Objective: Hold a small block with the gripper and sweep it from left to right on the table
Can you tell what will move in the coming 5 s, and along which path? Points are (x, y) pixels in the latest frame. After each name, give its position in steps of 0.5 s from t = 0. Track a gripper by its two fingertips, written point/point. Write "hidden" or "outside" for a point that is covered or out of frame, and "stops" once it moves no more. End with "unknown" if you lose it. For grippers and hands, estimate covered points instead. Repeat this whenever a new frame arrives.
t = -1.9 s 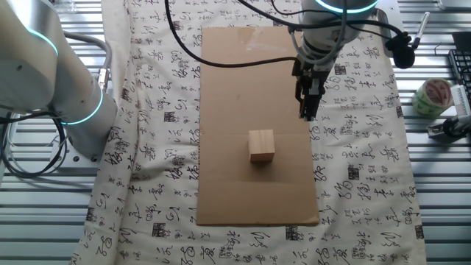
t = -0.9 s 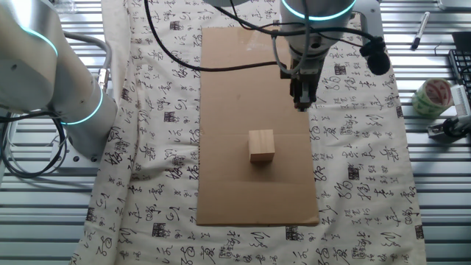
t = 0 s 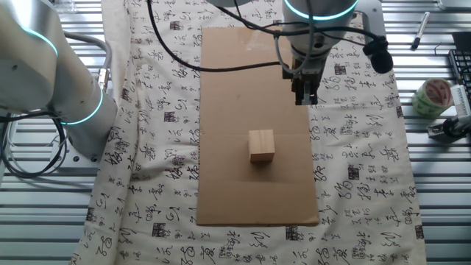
gripper: (302, 100)/(302, 100) (299, 101)/(299, 101) (297, 101)/(297, 102) (294, 96)/(295, 110) (291, 92)/(293, 119) (289, 87)/(291, 126) (287, 91)/(288, 130) (285, 95)/(287, 134) (282, 101)/(284, 139) (278, 105)/(281, 144) (272, 112)/(275, 151)

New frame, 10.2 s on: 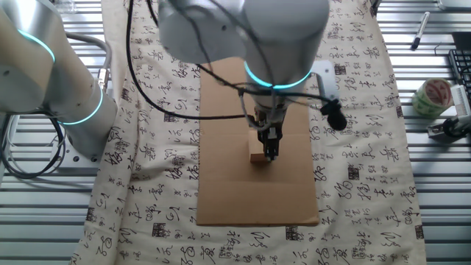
gripper: (264, 115)/(269, 154) (266, 116)/(269, 154) (265, 115)/(269, 154) (265, 115)/(270, 154) (265, 116)/(269, 154) (259, 118)/(263, 156) (258, 120)/(262, 158) (258, 121)/(260, 159) (256, 122)/(261, 160) (257, 122)/(260, 160) (258, 126)/(259, 157)

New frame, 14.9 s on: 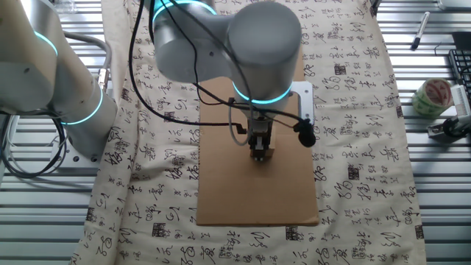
small wooden block: (262, 142) (263, 141) (263, 139) (263, 137) (264, 136) (264, 134) (264, 132) (265, 130) (265, 129) stops
gripper: (260, 133)/(259, 154) (261, 131)/(260, 151) (261, 128)/(260, 148) (260, 127)/(259, 148) (262, 127)/(261, 148) (262, 124)/(260, 144) (261, 121)/(260, 142) stops

